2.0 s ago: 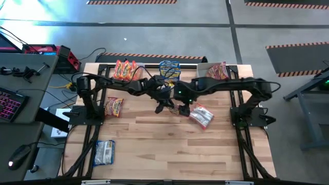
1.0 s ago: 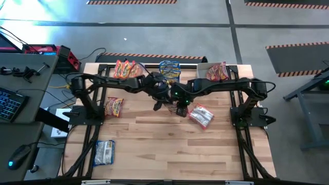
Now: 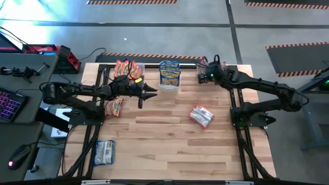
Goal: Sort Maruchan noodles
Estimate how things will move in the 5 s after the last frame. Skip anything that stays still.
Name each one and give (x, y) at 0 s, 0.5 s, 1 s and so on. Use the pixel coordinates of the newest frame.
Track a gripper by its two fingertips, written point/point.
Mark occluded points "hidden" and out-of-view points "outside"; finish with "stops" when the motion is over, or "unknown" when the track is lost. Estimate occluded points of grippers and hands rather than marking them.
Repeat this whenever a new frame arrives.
robot's left gripper: (158, 91)/(157, 94) (158, 91)/(158, 94) (157, 92)/(157, 95) (157, 92)/(157, 95) (157, 92)/(157, 95) (157, 94)/(157, 97) (145, 114)/(145, 115) (122, 138)/(126, 141) (107, 150)/(113, 152) (110, 155)/(112, 157) (131, 145)/(131, 145)
robot's right gripper: (206, 71)/(206, 71) (211, 69)/(211, 69) (210, 71)/(210, 71) (211, 71)/(212, 70) (206, 67)/(212, 64) (193, 77)/(194, 76) (191, 84)/(191, 84) stops

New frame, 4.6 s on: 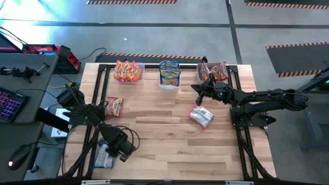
blue noodle packet: (105, 156) (108, 155) (110, 154) (120, 147) (134, 136) (148, 125) (160, 118) (170, 113) (169, 111) (169, 105) (174, 98)
robot's left gripper: (112, 156)/(113, 156) (134, 142)/(134, 142) (120, 161)/(123, 166) (107, 158)/(112, 165) (113, 153)/(115, 157) (137, 132)/(137, 133) (159, 128)/(159, 128) (164, 117)/(164, 117) (163, 116)/(163, 117) (160, 102)/(158, 106) (155, 93)/(153, 100)
robot's right gripper: (191, 86)/(191, 86) (191, 86)/(191, 86) (191, 86)/(191, 86) (191, 86)/(191, 86) (191, 86)/(191, 86) (188, 93)/(188, 92) (185, 111)/(184, 102) (177, 116)/(175, 106) (172, 117)/(169, 109) (173, 107)/(172, 103) (177, 95)/(177, 91)

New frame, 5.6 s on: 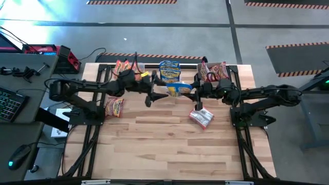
blue noodle packet: (179, 89) (180, 87) (180, 84) (177, 83) (173, 81) (170, 80) stops
robot's left gripper: (170, 86)/(168, 95) (178, 86)/(176, 97) (178, 87)/(178, 89) (167, 75)/(167, 76) (167, 77)/(167, 77) (166, 79)/(166, 80) (167, 79)/(168, 82) (169, 79)/(169, 79) (165, 84)/(165, 84) (165, 77)/(165, 77) (160, 83)/(160, 83)
robot's right gripper: (182, 92)/(181, 88) (182, 91)/(182, 86) (182, 89)/(182, 83) (188, 84)/(191, 77) (190, 85)/(191, 83) (191, 84)/(191, 84) (191, 85)/(191, 85) (191, 86)/(191, 85) (191, 88)/(191, 88) (191, 88)/(191, 88) (191, 96)/(191, 96)

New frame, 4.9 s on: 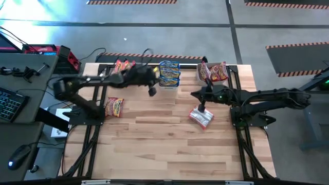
red-orange noodle packet: (202, 116) (201, 115) (201, 114) (201, 114) (189, 115) (180, 115) (178, 115) (178, 115) (171, 98) (151, 76) (139, 68)
robot's left gripper: (162, 80)/(162, 80) (157, 90)/(157, 90) (159, 92)/(159, 92) (159, 93)/(159, 93) (163, 103)/(163, 104) (171, 109)/(170, 116) (179, 114)/(177, 122) (174, 115)/(173, 120) (172, 105)/(172, 105) (150, 75)/(151, 75) (139, 67)/(140, 67)
robot's right gripper: (190, 93)/(190, 93) (202, 113)/(202, 111) (198, 127)/(201, 120) (199, 121)/(200, 119) (189, 121)/(189, 121) (180, 119)/(180, 119) (177, 118)/(177, 118) (176, 118)/(176, 118) (183, 107)/(184, 103) (192, 94)/(192, 93) (192, 89)/(192, 89)

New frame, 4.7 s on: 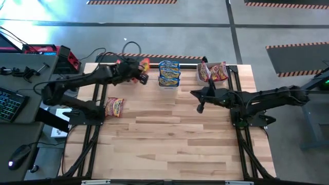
robot's left gripper: (142, 70)/(143, 70) (136, 65)/(137, 65) (138, 68)/(139, 68) (137, 68)/(138, 68) (139, 71)/(141, 71) (138, 64)/(143, 65) (140, 69)/(140, 69) (140, 65)/(140, 65) (139, 68)/(139, 68) (139, 63)/(143, 65) (139, 61)/(144, 63)

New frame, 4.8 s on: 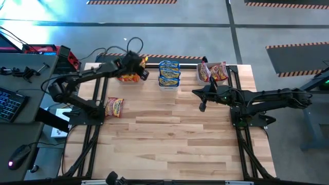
robot's left gripper: (141, 67)/(144, 69) (138, 63)/(144, 68) (137, 68)/(141, 71) (141, 65)/(141, 65) (141, 69)/(141, 69) (141, 69)/(141, 69) (140, 71)/(140, 71) (139, 69)/(140, 70) (135, 69)/(138, 71) (139, 77)/(139, 77) (139, 76)/(139, 76)

